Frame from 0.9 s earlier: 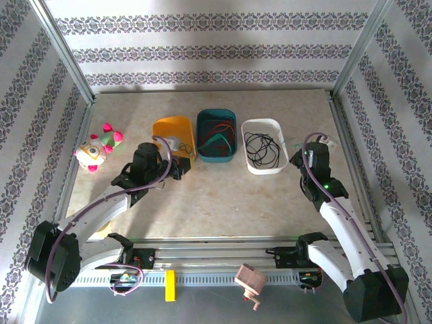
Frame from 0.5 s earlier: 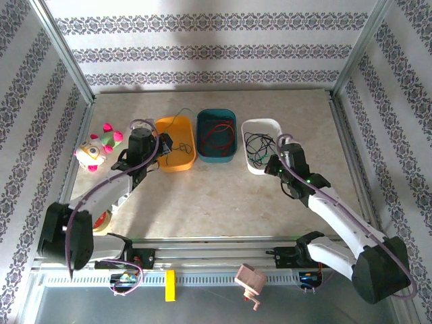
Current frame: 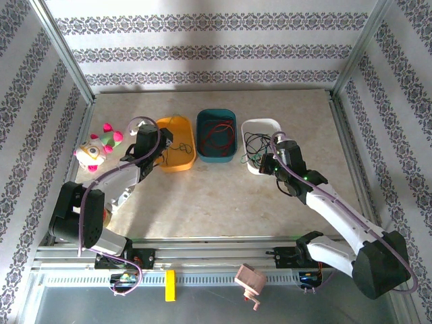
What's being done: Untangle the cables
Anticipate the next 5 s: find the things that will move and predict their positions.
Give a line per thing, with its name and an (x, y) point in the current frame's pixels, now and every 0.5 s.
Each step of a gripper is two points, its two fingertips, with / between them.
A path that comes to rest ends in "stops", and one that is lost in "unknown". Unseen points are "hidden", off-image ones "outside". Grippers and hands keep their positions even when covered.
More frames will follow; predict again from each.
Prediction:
thin green cable: (251, 159) (240, 160) (237, 160) (234, 159) (230, 159) (232, 160) (228, 157) (217, 145) (183, 137) (173, 145) (173, 148)
robot's left gripper: (164, 136)/(167, 133) (175, 135)/(185, 128) (210, 161)/(218, 157) (218, 161)/(225, 159) (208, 153)/(218, 155) (216, 161)/(224, 163) (214, 157)/(214, 157) (201, 153)/(201, 153) (169, 142)/(169, 142) (164, 143)/(168, 140) (152, 137)/(167, 127)
robot's right gripper: (264, 158)/(264, 158) (251, 157)/(252, 157) (242, 157)/(242, 157) (241, 157)/(241, 157) (243, 157)/(244, 157) (241, 157)/(242, 157) (242, 156)/(242, 156) (255, 152)/(260, 154) (254, 152)/(263, 156) (253, 153)/(262, 157) (259, 153)/(269, 157)

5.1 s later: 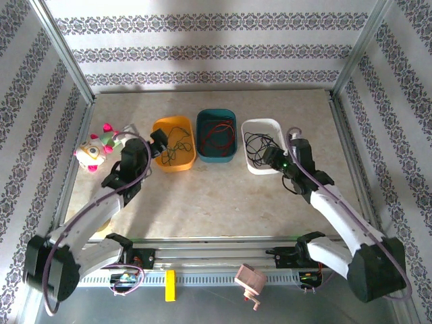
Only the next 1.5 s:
white plastic bin: (265, 146) (265, 146) (260, 138) (259, 136)
robot's left gripper: (138, 143)/(158, 132) (103, 172)/(128, 162) (119, 160)/(143, 157) (122, 157)/(145, 156)
robot's right gripper: (267, 152)/(278, 156) (296, 162)/(321, 170) (288, 153)/(312, 156) (285, 148)/(308, 150)

